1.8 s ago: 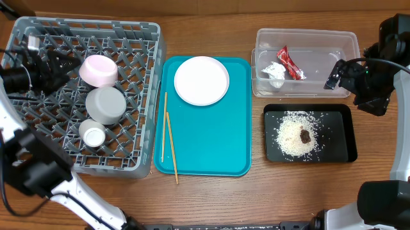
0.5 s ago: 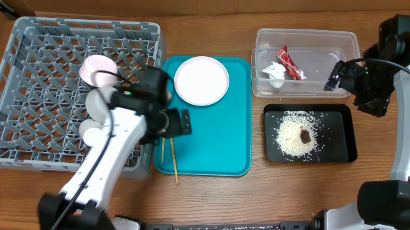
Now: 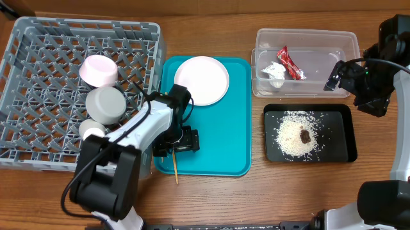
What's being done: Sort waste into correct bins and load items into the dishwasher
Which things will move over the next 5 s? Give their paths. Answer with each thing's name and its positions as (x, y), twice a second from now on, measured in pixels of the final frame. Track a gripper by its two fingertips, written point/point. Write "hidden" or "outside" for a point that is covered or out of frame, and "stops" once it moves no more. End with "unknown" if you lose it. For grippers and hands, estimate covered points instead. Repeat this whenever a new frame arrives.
wooden chopstick: (172, 148) (178, 147) (167, 121) (145, 90) (138, 84) hidden hidden hidden hidden hidden hidden
wooden chopstick: (164, 127) (164, 127) (164, 127) (164, 127) (164, 127) (164, 127) (166, 127) (169, 127) (171, 127) (162, 105) (154, 88)
robot's left gripper: (167, 156)/(193, 152) (180, 155)/(180, 155) (176, 125)/(176, 125) (137, 89)/(138, 89) (131, 84)/(146, 85) (165, 109)/(184, 110) (165, 135)/(182, 135) (162, 140)/(177, 140) (171, 139)/(172, 139) (173, 129)/(173, 129) (145, 89)/(145, 89)

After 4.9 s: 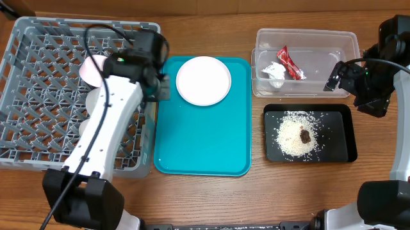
wooden chopstick: (155, 88) (148, 90) (142, 92) stops
pale pink plate: (204, 80) (204, 80) (204, 80) (204, 81) (203, 83) (188, 96) (184, 78) (164, 65) (152, 56) (147, 66) (147, 70)
robot's left gripper: (152, 93)/(152, 93) (138, 88)/(140, 88) (150, 83)/(166, 84) (203, 77)/(221, 87) (204, 104)/(220, 113) (212, 109)/(212, 109) (219, 76)/(219, 76) (186, 60)/(186, 60) (165, 51)/(165, 51) (152, 58)/(155, 57) (125, 72)/(148, 63)

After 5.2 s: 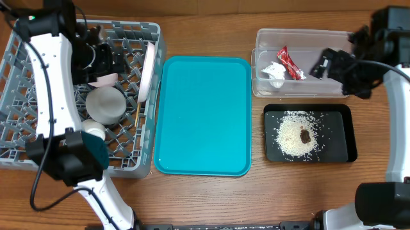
robot's left gripper: (100, 80)/(130, 71) (97, 104)/(129, 95) (96, 141)/(131, 132) (86, 149)/(126, 142) (87, 152)/(127, 144) stops
robot's right gripper: (309, 73)/(341, 86) (284, 66)/(318, 71) (289, 80)/(324, 85) (309, 115)/(346, 120) (307, 121)/(344, 126) (309, 118)/(347, 124) (317, 118)/(354, 119) (314, 122)/(349, 122) (300, 130)/(334, 127) stops

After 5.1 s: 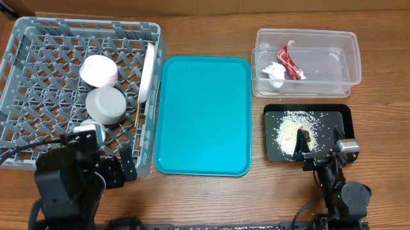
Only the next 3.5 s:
robot's left gripper: (89, 152)/(129, 146) (102, 145)/(138, 141) (104, 131)/(140, 129) (110, 137)/(144, 134) stops

